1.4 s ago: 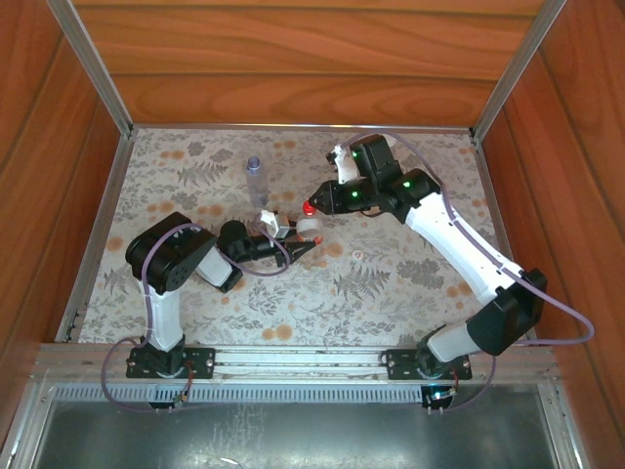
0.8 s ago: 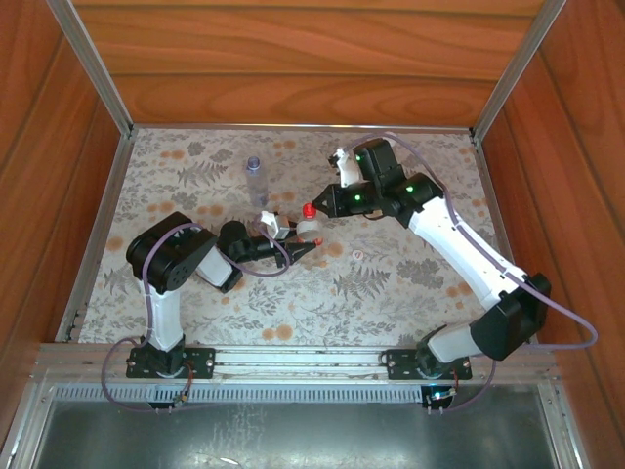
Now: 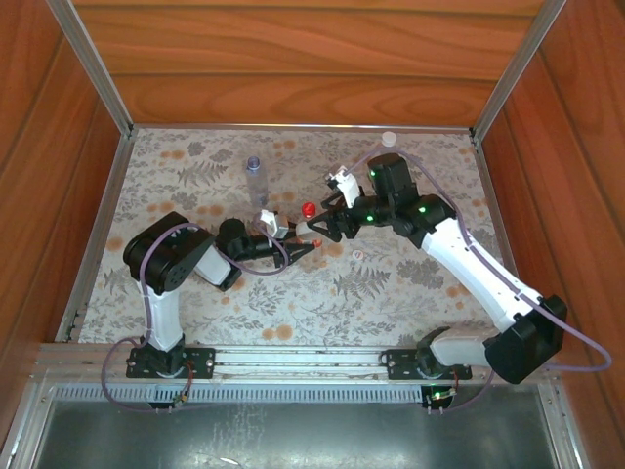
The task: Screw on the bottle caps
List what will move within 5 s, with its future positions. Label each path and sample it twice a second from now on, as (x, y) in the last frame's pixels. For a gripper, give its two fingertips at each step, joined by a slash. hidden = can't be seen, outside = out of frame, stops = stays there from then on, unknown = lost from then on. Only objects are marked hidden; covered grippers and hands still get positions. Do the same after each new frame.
robot's right gripper: (309, 224)/(323, 206) (306, 227)/(310, 208) (305, 221)/(310, 204) (306, 219)/(308, 210) (306, 213)/(311, 205) (309, 205)/(319, 200) (305, 210)/(324, 202) (318, 203)/(334, 189) (308, 220)/(314, 209) (309, 220)/(313, 212) (306, 209)/(315, 204)

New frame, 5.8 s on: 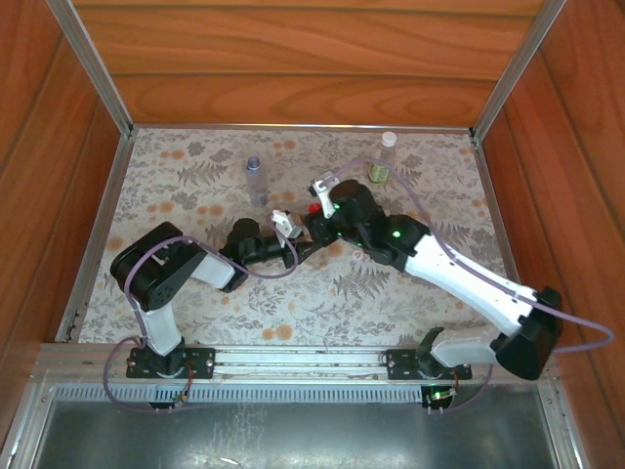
clear bottle with red label: (315, 238) (318, 251) (320, 253) (318, 248) (315, 242) (315, 245) (317, 254) (318, 251) (318, 240) (313, 236) (304, 237)
red bottle cap: (314, 209) (317, 222) (319, 222) (319, 217) (315, 210) (316, 215) (319, 227) (321, 223) (321, 214) hidden (317, 227)
robot's left gripper: (317, 230)/(323, 244) (321, 244)/(323, 259) (323, 249)/(323, 264) (319, 235)/(325, 248) (316, 228)/(324, 241) (316, 234)/(322, 248) (321, 248)/(323, 263) (320, 247)/(322, 261) (317, 228)/(326, 241) (308, 222)/(320, 235) (302, 235)/(308, 251)
robot's right gripper: (303, 218)/(325, 205) (313, 230)/(321, 215) (311, 232)/(315, 223) (308, 220)/(315, 213) (310, 211)/(321, 208) (306, 229)/(322, 210) (311, 229)/(317, 216) (311, 228)/(314, 219) (313, 211)/(323, 206) (315, 208)/(333, 203) (325, 226)/(337, 203)

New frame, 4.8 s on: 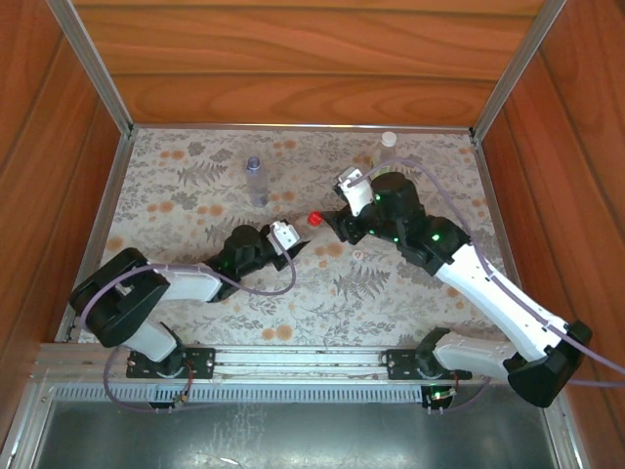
clear bottle with red label: (304, 233) (304, 244) (303, 243) (303, 242) (302, 237) (300, 230) (299, 232) (301, 249) (301, 252) (301, 252) (300, 246)
red bottle cap: (314, 218) (321, 241) (320, 241) (319, 240) hidden hidden (318, 228) (319, 246) (319, 250) (317, 250) (315, 241)
robot's left gripper: (301, 227)/(309, 241) (300, 237)/(304, 254) (301, 239)/(303, 256) (302, 238)/(305, 256) (302, 237)/(304, 254) (291, 225)/(297, 241) (291, 225)/(298, 240) (304, 244)/(306, 261) (305, 247)/(307, 264) (305, 247)/(307, 265) (301, 243)/(304, 260)
robot's right gripper: (322, 215)/(341, 199) (329, 243)/(331, 217) (325, 251)/(322, 231) (321, 248)/(319, 235) (319, 245)/(319, 233) (312, 229)/(319, 223) (310, 215)/(334, 216) (332, 253)/(334, 228) (323, 261)/(319, 243) (321, 259)/(318, 244) (318, 254)/(318, 243)

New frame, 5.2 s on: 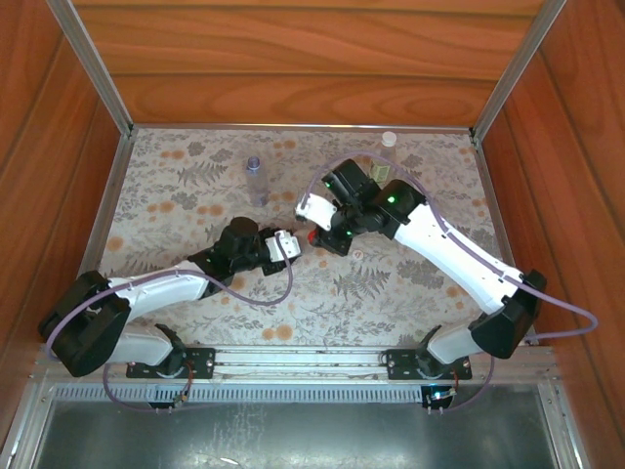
red bottle cap: (314, 236) (312, 233) (311, 236) (310, 242) (310, 247) (308, 246) hidden hidden (312, 244) stops
robot's left gripper: (296, 235)/(301, 252) (293, 228)/(299, 244) (300, 241)/(303, 258) (307, 249)/(309, 267) (308, 250)/(309, 268) (308, 250)/(309, 267) (299, 240)/(303, 256) (292, 232)/(299, 247) (296, 236)/(301, 253) (305, 246)/(307, 263) (305, 246)/(307, 264)
robot's right gripper: (315, 243)/(318, 234) (310, 232)/(320, 231) (319, 243)/(329, 221) (315, 259)/(312, 241) (312, 256)/(310, 245) (310, 255)/(308, 244) (308, 243)/(310, 233) (308, 233)/(319, 232) (307, 231)/(326, 217) (316, 260)/(314, 242) (313, 256)/(312, 244)

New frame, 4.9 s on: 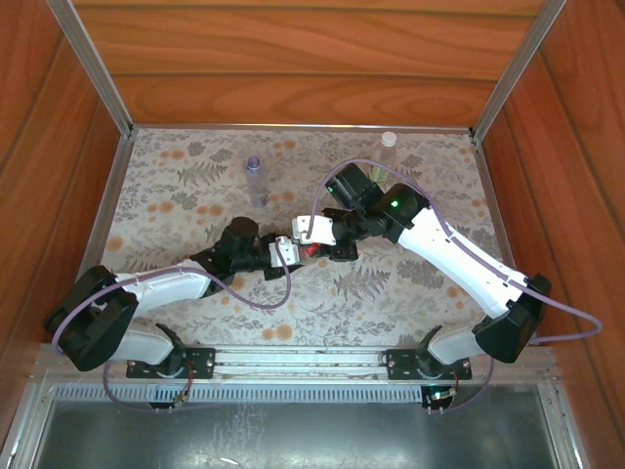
clear bottle with red label: (301, 252) (300, 247) (299, 241) (299, 241) (299, 242) (299, 243) (299, 244) (306, 221) (320, 178) (327, 172) (328, 169)
red bottle cap: (311, 249) hidden hidden hidden (312, 229) (309, 226) (307, 224) (305, 220) hidden hidden hidden
robot's left gripper: (305, 246)/(307, 264) (299, 241)/(303, 257) (298, 239)/(303, 255) (298, 240)/(302, 255) (298, 245)/(303, 259) (298, 244)/(303, 259) (296, 242)/(302, 256) (274, 227)/(293, 257) (241, 226)/(268, 248) (233, 222)/(262, 241) (230, 194)/(259, 208)
robot's right gripper: (313, 256)/(312, 244) (306, 241)/(311, 231) (313, 235)/(323, 231) (311, 222)/(338, 210) (304, 231)/(323, 217) (300, 223)/(307, 217) (297, 223)/(304, 217) (301, 193)/(309, 187) (314, 143)/(322, 138) (310, 145)/(332, 133) (325, 152)/(355, 134)

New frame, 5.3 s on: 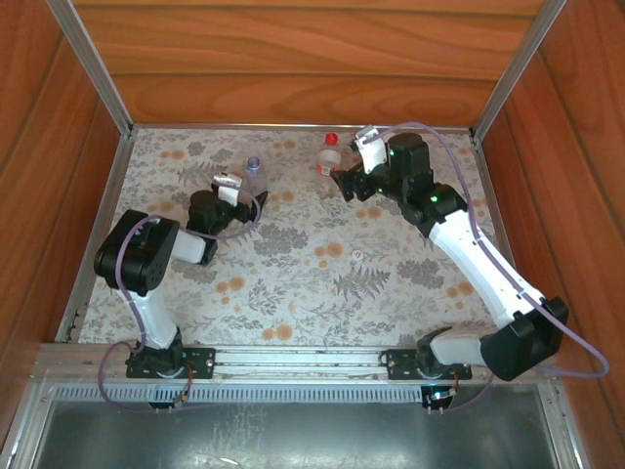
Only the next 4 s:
bluish clear bottle: (257, 183) (247, 179) (258, 182) (274, 204) (289, 226) (302, 244) stops
robot's left gripper: (239, 178)/(266, 192) (244, 167)/(264, 178) (253, 170)/(267, 180) (271, 190)/(282, 203) (297, 227)/(304, 244) (299, 232)/(307, 255) stops
robot's right gripper: (332, 173)/(362, 154) (334, 180)/(364, 162) (334, 188)/(363, 171) (338, 214)/(365, 202) (343, 235)/(367, 228) (342, 242)/(365, 236) (348, 251)/(366, 248) (349, 255)/(365, 253) (351, 255)/(363, 253)

